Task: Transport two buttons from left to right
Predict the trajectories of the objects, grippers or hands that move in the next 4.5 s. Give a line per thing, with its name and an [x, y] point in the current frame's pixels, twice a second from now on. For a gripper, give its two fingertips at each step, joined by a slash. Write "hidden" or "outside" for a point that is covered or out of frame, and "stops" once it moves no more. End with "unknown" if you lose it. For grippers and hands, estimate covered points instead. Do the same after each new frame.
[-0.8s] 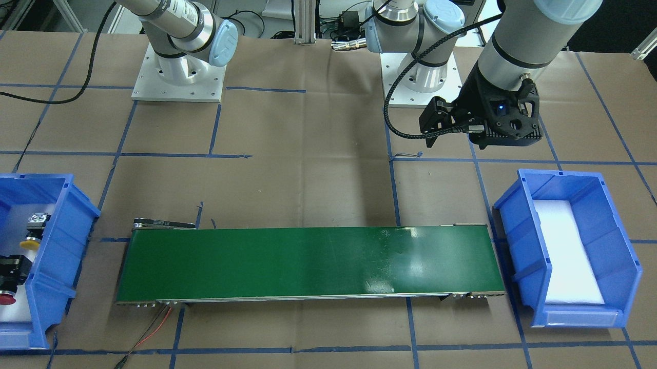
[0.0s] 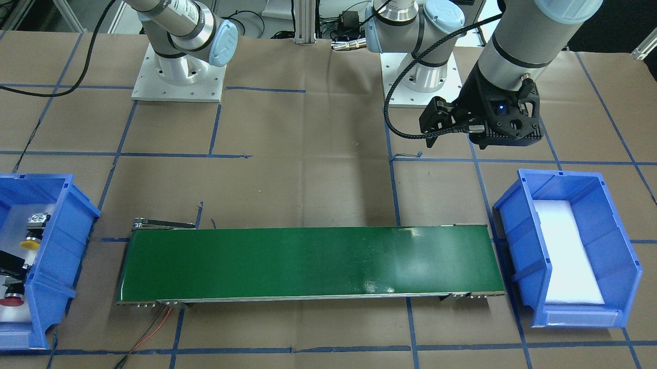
robot's right gripper: [21, 275]/outside outside [34, 206]/outside [195, 166]/[136, 164] [223, 145]/[171, 145] [197, 130]/[145, 126] stops

